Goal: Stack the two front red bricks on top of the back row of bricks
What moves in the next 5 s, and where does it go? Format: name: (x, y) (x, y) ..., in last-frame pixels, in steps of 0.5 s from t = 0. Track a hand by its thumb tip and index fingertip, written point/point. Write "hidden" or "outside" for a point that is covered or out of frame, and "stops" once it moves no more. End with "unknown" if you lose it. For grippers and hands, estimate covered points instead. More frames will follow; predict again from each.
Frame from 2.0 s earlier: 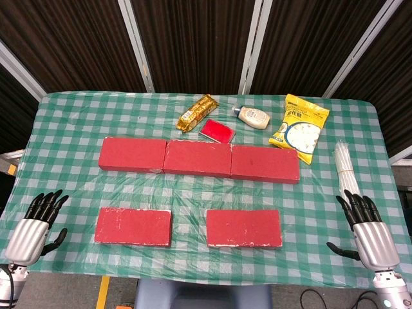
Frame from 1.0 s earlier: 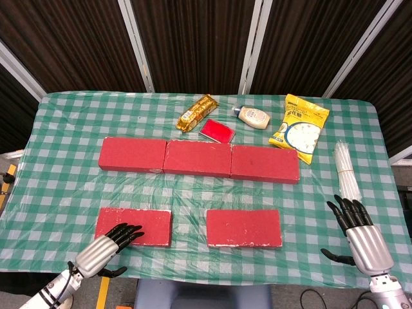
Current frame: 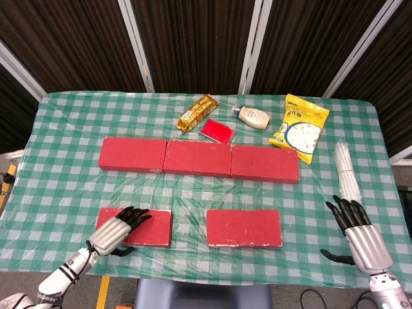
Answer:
red brick: (133, 227) (133, 227) (133, 225) (133, 224) (134, 223) (134, 223) (135, 220) (140, 200) (153, 171) (165, 157) (168, 153)
left robot hand: (134, 248)/(152, 216) (134, 246)/(152, 213) (135, 243)/(152, 211) (134, 242)/(152, 210) (133, 241)/(152, 209) (134, 240)/(152, 207) (135, 237)/(152, 203) (140, 218)/(157, 183) (154, 189)/(171, 156) (166, 173)/(181, 140) (170, 167)/(185, 136)
right robot hand: (321, 250)/(326, 202) (320, 250)/(325, 202) (320, 249)/(325, 201) (319, 249)/(324, 201) (318, 249)/(323, 202) (318, 250)/(323, 202) (319, 250)/(324, 202) (324, 246)/(331, 198) (330, 236)/(342, 190) (334, 231)/(348, 187) (335, 230)/(348, 186)

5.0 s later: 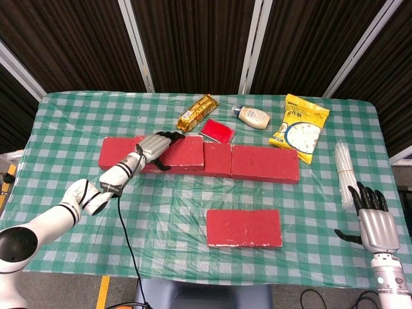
left robot hand: (170, 167)/(185, 136) (172, 167)/(187, 137) (171, 167)/(187, 138) (171, 165)/(187, 139) (171, 162)/(187, 134) (171, 149)/(181, 120) (173, 137)/(173, 114) (174, 137)/(173, 119) (173, 139)/(172, 121) (171, 140)/(171, 123) (167, 145)/(168, 125)
right robot hand: (335, 230)/(348, 186) (333, 230)/(347, 186) (332, 231)/(345, 187) (332, 231)/(345, 187) (332, 231)/(345, 188) (331, 232)/(343, 188) (330, 233)/(342, 188) (330, 232)/(341, 188) (329, 233)/(340, 189) (328, 233)/(340, 189) (322, 235)/(332, 191)

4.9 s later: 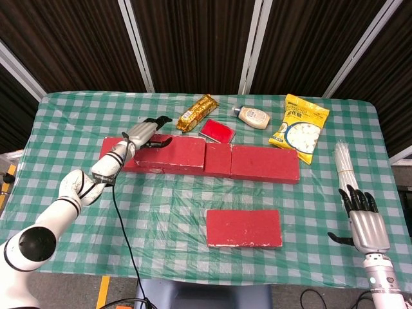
red brick: (243, 229) (243, 229) (243, 229) (243, 229) (243, 229) (243, 228) (244, 227) (247, 215) (251, 168) (247, 149) (243, 152)
left robot hand: (172, 138)/(172, 120) (146, 174)/(153, 145) (101, 210)/(107, 176) (75, 226)/(77, 192) (72, 227)/(74, 192) (72, 227)/(73, 191) (71, 225)/(73, 191) (71, 227)/(73, 191) (74, 226)/(77, 192) (74, 222)/(77, 189) (72, 220)/(75, 187)
right robot hand: (328, 233)/(339, 189) (301, 241)/(303, 196) (269, 248)/(264, 202) (247, 253)/(237, 209) (239, 251)/(229, 209) (237, 247)/(230, 206) (238, 247)/(232, 205) (241, 234)/(236, 194) (246, 188)/(243, 147) (242, 165)/(235, 128) (238, 168)/(232, 132)

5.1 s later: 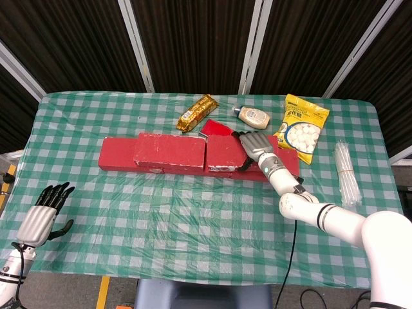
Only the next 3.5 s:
right robot hand: (238, 169)/(232, 134) (236, 170)/(231, 135) (237, 171)/(231, 134) (238, 173)/(232, 136) (261, 163)/(259, 122) (301, 171)/(310, 147) (280, 177)/(287, 150) (268, 181)/(275, 152)

